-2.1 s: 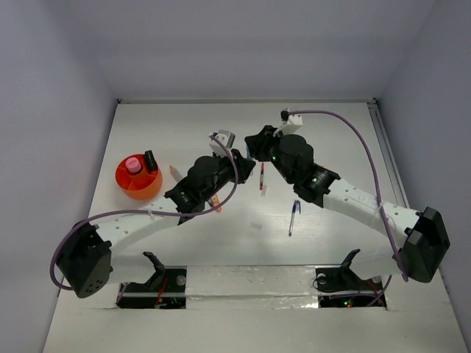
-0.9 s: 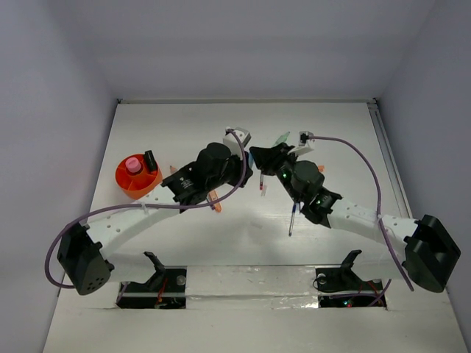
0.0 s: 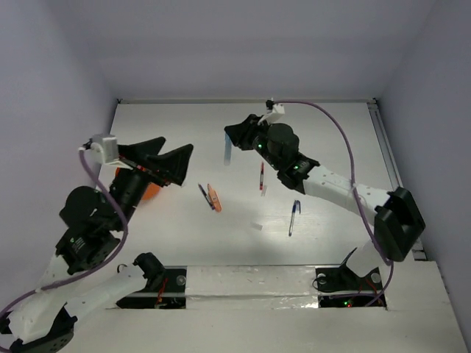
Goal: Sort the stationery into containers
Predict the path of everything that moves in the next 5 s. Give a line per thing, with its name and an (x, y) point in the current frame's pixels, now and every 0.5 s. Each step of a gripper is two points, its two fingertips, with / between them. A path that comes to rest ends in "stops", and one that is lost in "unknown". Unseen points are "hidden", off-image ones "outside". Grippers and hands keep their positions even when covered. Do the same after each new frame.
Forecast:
light blue highlighter: (227, 148) (190, 168) hidden hidden hidden hidden hidden hidden hidden hidden hidden
grey highlighter with orange tip: (177, 176) (177, 176) (177, 176) hidden hidden hidden (177, 176) (177, 176) hidden (176, 176) (192, 167)
robot's left gripper: (168, 137)/(195, 144) (153, 135)/(185, 140) (153, 135)/(186, 141) (153, 135)/(186, 140) (153, 133)/(186, 139) (154, 133)/(186, 139) (155, 133)/(187, 137) (154, 132)/(185, 132) (151, 131)/(181, 130) (154, 131)/(179, 130) (165, 130)/(187, 129)
robot's right gripper: (225, 128)/(230, 128) (159, 152)/(164, 149) (144, 151)/(149, 149) (140, 151)/(145, 149) (141, 160)/(151, 155) (163, 154)/(165, 153) (182, 172)/(193, 164) (182, 183)/(194, 174) (179, 186)/(188, 178) (182, 182)/(185, 179) (197, 170)/(201, 167)

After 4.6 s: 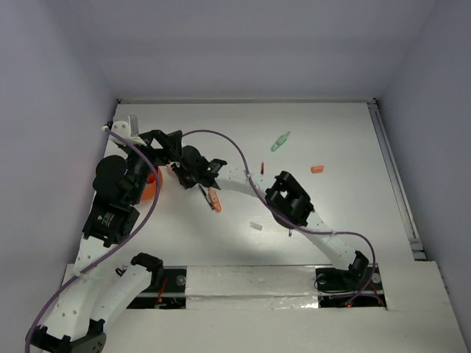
grey highlighter with orange tip: (176, 176) (195, 165) (213, 155) (224, 148) (225, 148) (230, 157) (239, 177) stops
robot's left gripper: (155, 131)/(179, 131) (168, 129)/(190, 129) (200, 154)/(214, 151) (226, 152)/(233, 151) (228, 150)/(229, 150) (224, 153)/(226, 153) (241, 177)/(242, 178) stops
robot's right gripper: (182, 182)/(186, 179) (198, 164)/(203, 162) (225, 162)/(230, 160) (226, 161)/(231, 159) (228, 159)/(232, 158) (258, 150)/(266, 150) (317, 170)/(323, 172) (310, 172)/(322, 177) (302, 162)/(312, 167) (299, 148)/(305, 151) (308, 150)/(324, 148)

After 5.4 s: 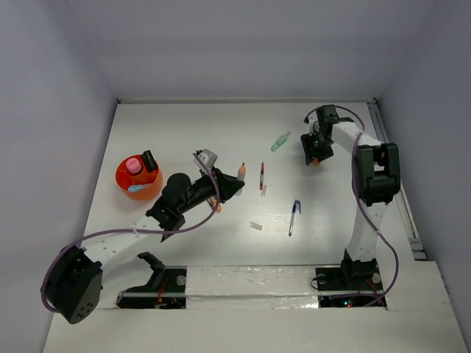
grey highlighter with orange tip: (241, 179) (241, 180) (238, 178) (231, 174) (232, 175) (231, 174) (229, 175) (230, 179) (234, 182) (238, 185) (234, 176)
small orange cap: (315, 160) (308, 157) hidden (240, 146) (235, 146) (232, 151) (230, 156) (232, 161) (238, 165) (244, 168) (238, 157)
robot's left gripper: (242, 180)/(243, 181) (242, 180)/(244, 181) (240, 180)/(241, 181) (232, 175)/(234, 176) (232, 176)/(234, 177) (231, 175)/(234, 176) (229, 174)/(231, 175) (229, 178)/(231, 178) (235, 181)/(237, 181) (238, 183)/(240, 184) (223, 170)/(235, 174)
robot's right gripper: (308, 164)/(318, 161) (311, 161)/(316, 161) (240, 147)/(245, 146) (237, 147)/(243, 146) (232, 147)/(237, 146) (229, 150)/(234, 149) (227, 156)/(233, 155) (226, 163)/(231, 163) (235, 169)/(239, 168) (238, 173)/(242, 173) (235, 161)/(240, 160)

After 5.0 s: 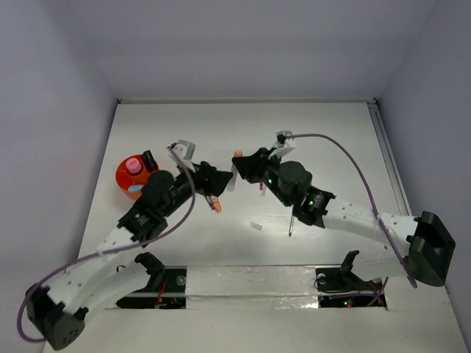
grey highlighter with orange tip: (233, 175) (204, 155) (175, 162) (149, 168) (153, 168) (156, 167) hidden hidden hidden hidden hidden
small orange cap: (238, 156) (206, 140) (177, 148) (150, 155) (152, 156) (155, 152) hidden hidden (169, 180) (169, 180) hidden
robot's left gripper: (217, 168)/(231, 173) (148, 149)/(173, 159) (153, 151)/(183, 161) (150, 151)/(181, 160) (149, 149)/(180, 158) (146, 146)/(177, 154) (144, 145)/(175, 152) (153, 144)/(183, 150) (167, 156)/(191, 157) (164, 160)/(188, 159) (149, 157)/(177, 156)
robot's right gripper: (235, 156)/(240, 156) (192, 147)/(197, 146) (143, 151)/(148, 149) (147, 156)/(153, 154) (152, 154)/(158, 153) (153, 153)/(158, 150) (160, 175)/(169, 168) (177, 168)/(178, 167) (224, 191)/(233, 186) (204, 193)/(221, 183) (171, 180)/(190, 172)

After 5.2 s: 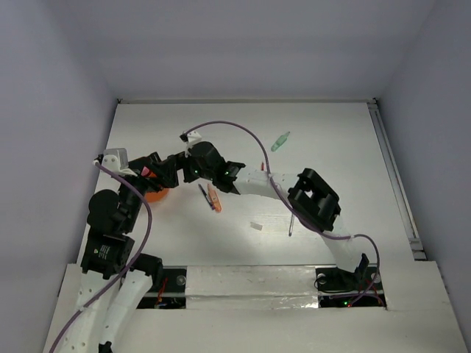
robot's left gripper: (146, 156)/(175, 156) (147, 157)/(175, 157) (147, 157)/(175, 157) (147, 156)/(175, 157) (147, 156)/(175, 157) (148, 156)/(176, 157) (148, 156)/(176, 157) (147, 156)/(175, 156) (145, 154)/(174, 154) (145, 154)/(173, 155) (130, 140)/(161, 145)
robot's right gripper: (164, 177)/(183, 168) (160, 175)/(179, 165) (162, 164)/(182, 153) (161, 157)/(181, 145) (165, 174)/(182, 161) (162, 170)/(180, 158) (161, 165)/(178, 153) (165, 168)/(183, 154) (151, 182)/(169, 166) (150, 182)/(170, 167) (148, 185)/(168, 170)

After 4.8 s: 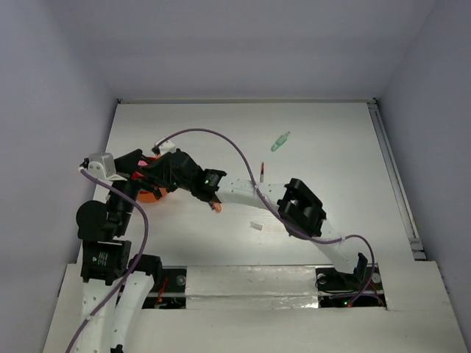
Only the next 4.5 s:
robot's left gripper: (141, 148)/(170, 151) (130, 141)/(160, 145) (132, 142)/(162, 146) (133, 142)/(163, 146) (137, 141)/(167, 145) (150, 142)/(177, 144) (151, 145)/(177, 147) stops
robot's right gripper: (149, 185)/(169, 170) (152, 186)/(171, 173) (160, 178)/(180, 166) (161, 177)/(181, 165) (175, 170)/(185, 163) (216, 190)/(224, 186) (221, 209)/(233, 201) (216, 215)/(228, 206) (214, 208)/(224, 202) (220, 204)/(224, 202)

